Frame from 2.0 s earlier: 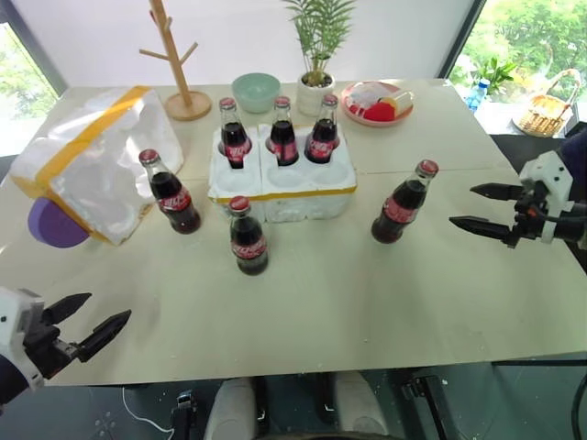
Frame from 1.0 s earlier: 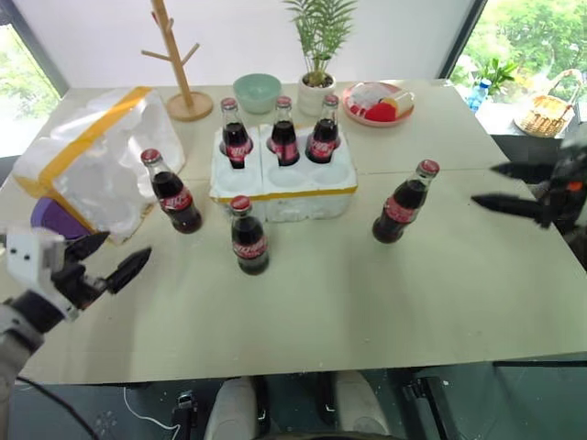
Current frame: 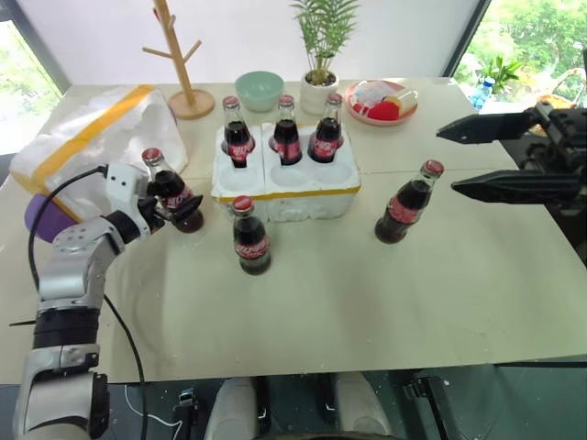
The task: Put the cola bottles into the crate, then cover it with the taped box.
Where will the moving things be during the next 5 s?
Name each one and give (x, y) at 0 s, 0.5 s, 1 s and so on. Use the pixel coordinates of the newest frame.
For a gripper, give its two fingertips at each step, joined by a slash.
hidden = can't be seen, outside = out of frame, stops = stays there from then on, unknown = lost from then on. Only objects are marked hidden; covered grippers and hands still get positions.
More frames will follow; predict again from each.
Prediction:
glass cola bottle: (172, 193) (159, 208) (199, 188) (251, 161) (293, 152) (294, 158) (295, 163) stops
glass cola bottle: (249, 237) (249, 237) (251, 237) (254, 236) (256, 235) (256, 235) (256, 235) (256, 235) (255, 233) (224, 163) (219, 131)
left gripper: (172, 183)/(203, 196) (168, 198)/(195, 216) (210, 185)/(233, 203) (265, 166)/(281, 184) (309, 159)/(319, 177) (264, 182)/(270, 210) (218, 205)/(221, 244) (251, 209)/(257, 247) (260, 221)/(270, 254) (240, 162)/(251, 185) (236, 134)/(245, 152)
right gripper: (436, 135)/(450, 186) (431, 138)/(439, 188) (437, 142)/(439, 192) (445, 151)/(440, 199) (448, 157)/(437, 203) (433, 156)/(426, 201) (418, 154)/(414, 198) (410, 160)/(410, 204) (416, 157)/(412, 201) (414, 159)/(408, 200) (408, 153)/(400, 194)

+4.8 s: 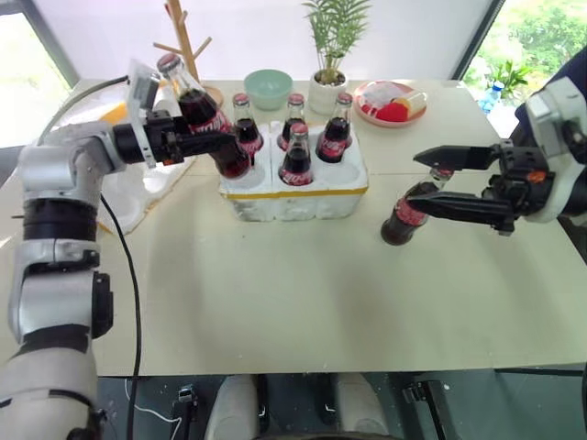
glass cola bottle: (295, 164) (295, 164) (295, 164) (292, 164) (289, 164) (287, 164) stops
glass cola bottle: (207, 120) (236, 148) (241, 164) (239, 165) (238, 165) (237, 166) (237, 166) (237, 166) (237, 166) (230, 168) (231, 167)
glass cola bottle: (413, 205) (413, 205) (413, 205) (411, 205) (408, 205) (408, 194) (415, 136) (378, 146) (341, 157) (326, 164) (328, 163)
white foam box with yellow tape: (105, 158) (105, 158) (105, 158) (104, 159) (102, 160) (99, 161) (95, 162) (95, 162) (95, 162) (90, 164) (91, 164)
left gripper: (227, 122)/(237, 138) (249, 152)/(258, 171) (258, 157)/(268, 185) (243, 165)/(251, 198) (227, 172)/(234, 211) (218, 178)/(224, 220) (215, 176)/(223, 219) (212, 172)/(222, 215) (210, 168)/(221, 211) (84, 182)/(118, 220) (10, 198)/(49, 228)
right gripper: (413, 159)/(406, 199) (401, 145)/(390, 187) (402, 165)/(391, 205) (410, 183)/(390, 210) (419, 200)/(389, 215) (418, 198)/(384, 205) (404, 135)/(372, 143) (379, 134)/(346, 149) (354, 132)/(320, 155) (394, 94)/(373, 130) (389, 104)/(388, 156)

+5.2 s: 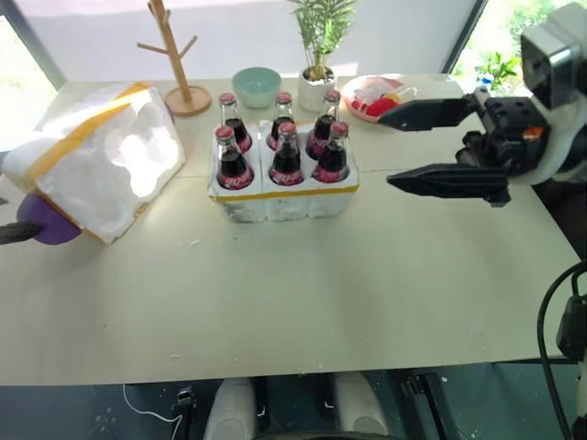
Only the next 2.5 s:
white foam box with yellow tape: (94, 162) (105, 156) (109, 154) (147, 14) (276, 82) (279, 130)
left gripper: (9, 201)/(44, 227) (59, 189)/(76, 220) (66, 196)/(73, 211) (78, 37)/(84, 51) (197, 78)/(199, 92) (186, 97)/(190, 137)
right gripper: (376, 120)/(386, 180) (389, 126)/(390, 185) (396, 126)/(391, 179) (427, 125)/(415, 167) (432, 126)/(417, 165) (432, 126)/(415, 165)

